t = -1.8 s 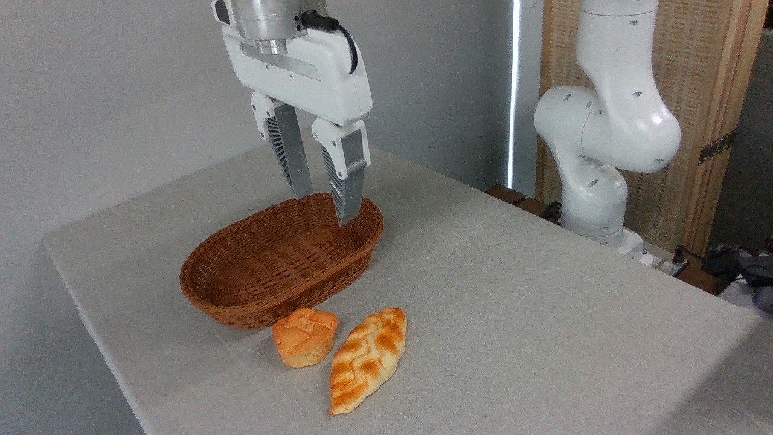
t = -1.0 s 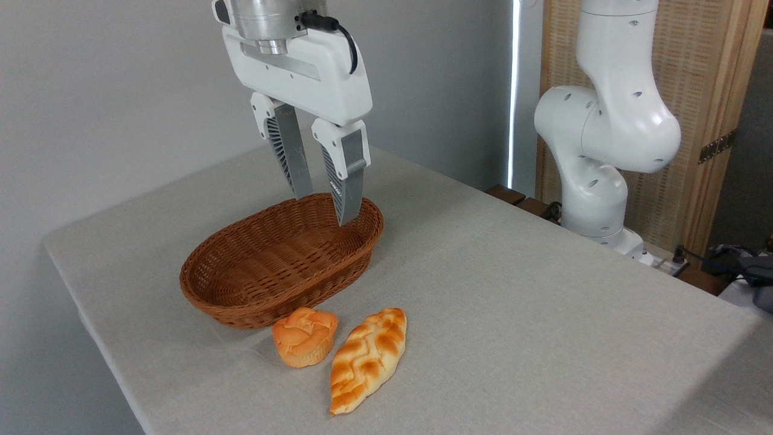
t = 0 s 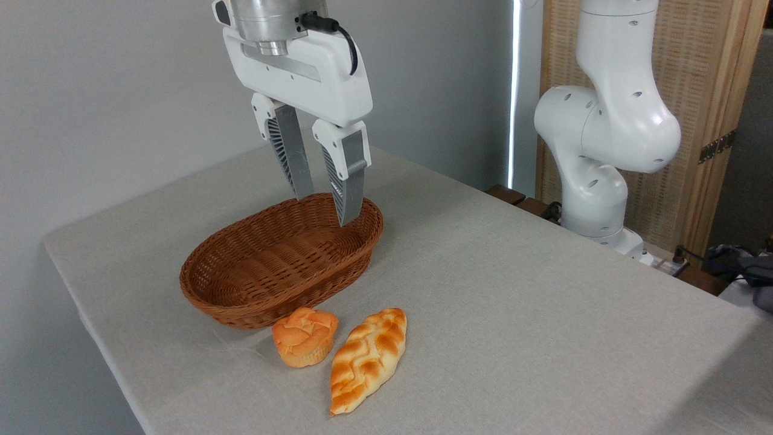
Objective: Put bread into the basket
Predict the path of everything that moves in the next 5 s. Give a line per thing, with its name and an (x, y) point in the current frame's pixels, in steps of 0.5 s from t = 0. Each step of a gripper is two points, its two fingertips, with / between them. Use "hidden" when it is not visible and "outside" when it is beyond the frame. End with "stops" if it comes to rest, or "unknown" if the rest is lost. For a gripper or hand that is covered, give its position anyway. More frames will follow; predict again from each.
robot gripper: (302, 201)/(343, 226) (308, 201)/(351, 227) (314, 204)/(357, 230) (345, 239)/(393, 266) (361, 273)/(413, 299) (355, 292)/(409, 316) (349, 311)/(405, 334) (348, 324)/(404, 346) (347, 335)/(404, 357) (346, 340)/(401, 362) (352, 342)/(397, 360)

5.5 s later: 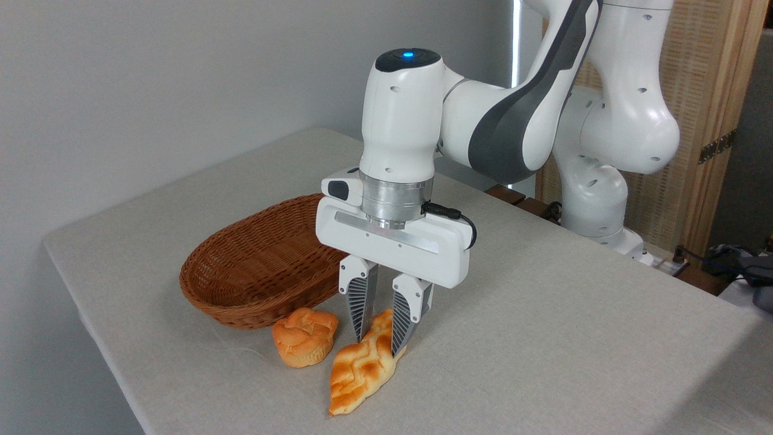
long braided bread: (366, 361) (359, 342) (312, 274) (278, 237) (266, 243) (292, 266) (299, 271) stops
robot gripper: (360, 343)/(394, 356) (351, 321)/(385, 333) (305, 253)/(334, 267) (272, 217)/(297, 232) (260, 224)/(284, 240) (257, 225)/(285, 245) (266, 211)/(299, 235) (278, 195)/(316, 221) (283, 194)/(320, 220) (288, 193)/(324, 219) (292, 192)/(327, 219)

